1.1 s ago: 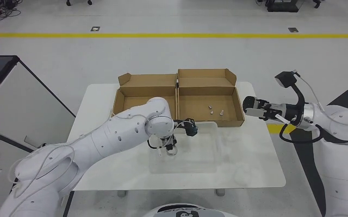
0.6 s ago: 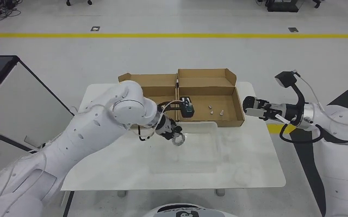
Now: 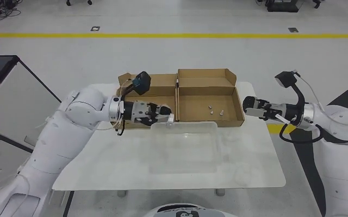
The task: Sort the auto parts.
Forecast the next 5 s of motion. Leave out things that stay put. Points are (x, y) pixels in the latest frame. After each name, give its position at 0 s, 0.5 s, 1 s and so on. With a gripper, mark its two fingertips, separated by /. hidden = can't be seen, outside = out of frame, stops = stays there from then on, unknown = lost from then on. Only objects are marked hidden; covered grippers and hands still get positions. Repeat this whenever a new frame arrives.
silver metal ring: (170, 120) (165, 117) (155, 108) (144, 99) (134, 94) (130, 95) (136, 94) (140, 90) (143, 86) (157, 63) (160, 63)
robot's left gripper: (172, 116)/(172, 116) (171, 110)/(171, 110) (163, 99)/(162, 99) (123, 79)/(122, 79) (161, 92)/(161, 92) (102, 74)/(101, 75) (174, 96)/(173, 97) (149, 89)/(149, 89) (148, 89)/(148, 89) (165, 62)/(165, 62) (161, 63)/(161, 63)

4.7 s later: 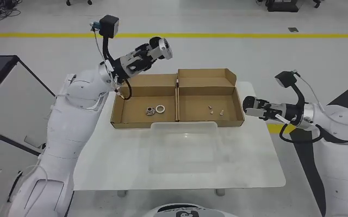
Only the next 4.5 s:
silver metal ring: (165, 49) (156, 72) (148, 90) (141, 99) (133, 104) (133, 108) (132, 112) stops
robot's left gripper: (167, 45)/(167, 45) (156, 74)/(156, 74) (145, 89)/(145, 89) (138, 97)/(138, 97) (130, 102)/(131, 102) (130, 107)/(130, 107) (126, 102)/(137, 111) (142, 75)/(159, 92) (155, 76)/(174, 99) (157, 81)/(175, 107)

